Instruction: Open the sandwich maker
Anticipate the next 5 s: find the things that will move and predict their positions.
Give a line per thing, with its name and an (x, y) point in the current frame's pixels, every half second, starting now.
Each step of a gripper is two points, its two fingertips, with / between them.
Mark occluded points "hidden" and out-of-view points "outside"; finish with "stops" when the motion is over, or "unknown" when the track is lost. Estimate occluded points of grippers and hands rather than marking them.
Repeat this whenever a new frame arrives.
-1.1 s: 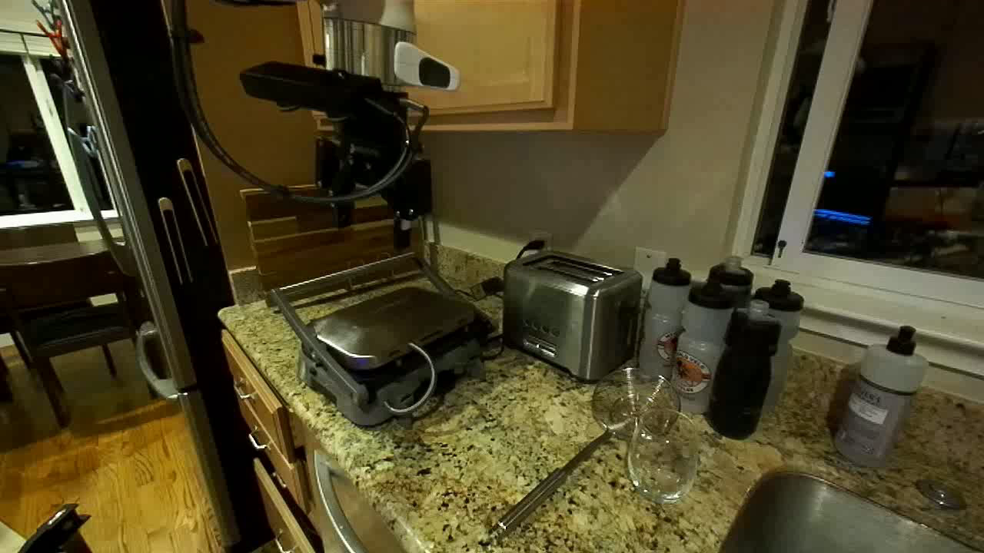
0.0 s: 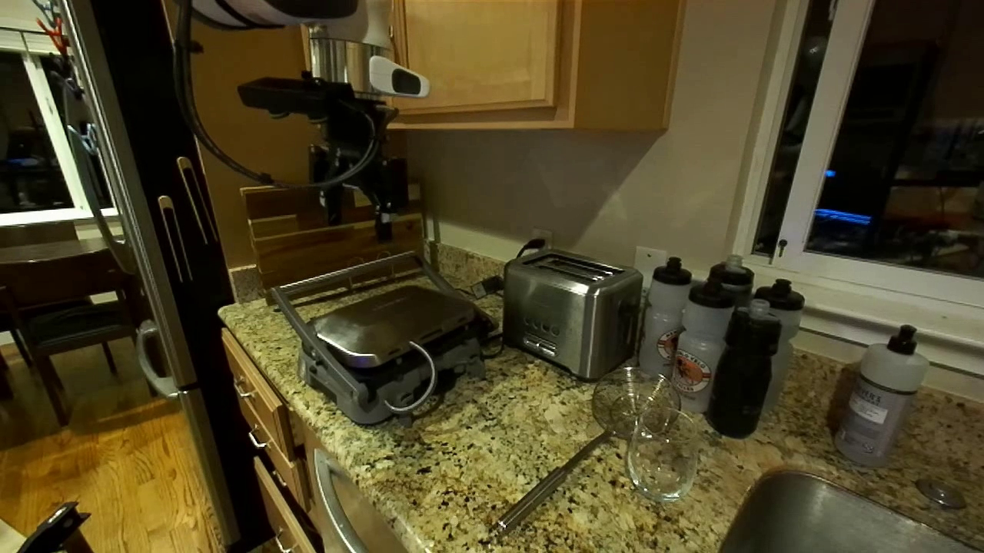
black robot gripper: (334, 224)/(386, 241) (331, 227)/(377, 240) (329, 230)/(374, 244) (325, 235)/(363, 248) (329, 242)/(363, 253) (328, 252)/(362, 264) (336, 270)/(366, 283) (344, 289)/(370, 301) (352, 275)/(374, 284) (362, 272)/(379, 278) (370, 259)/(384, 265)

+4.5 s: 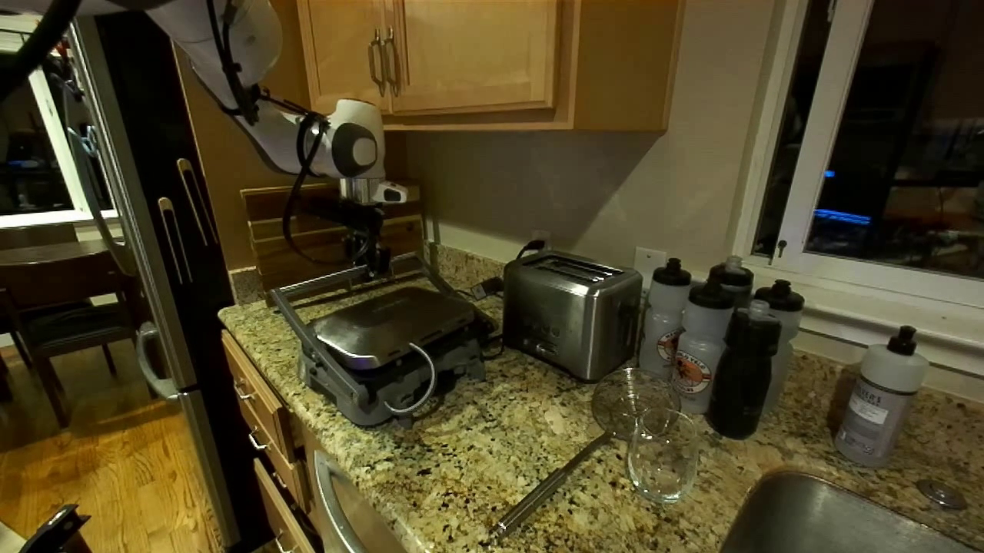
stainless steel sandwich maker: (386, 343) (387, 337) (388, 331) (389, 326) (391, 323) (394, 321) (397, 320) (404, 321) (419, 328) (423, 332) (426, 333)
black robot gripper: (363, 272)/(380, 278) (370, 258)/(384, 264) (378, 245)/(388, 250) (385, 232)/(392, 236) (393, 229)/(400, 234) (400, 226)/(407, 231) (411, 224)/(417, 228) (437, 226)/(443, 230) (487, 249)/(494, 254) (505, 275)/(512, 281) (514, 292)/(524, 298)

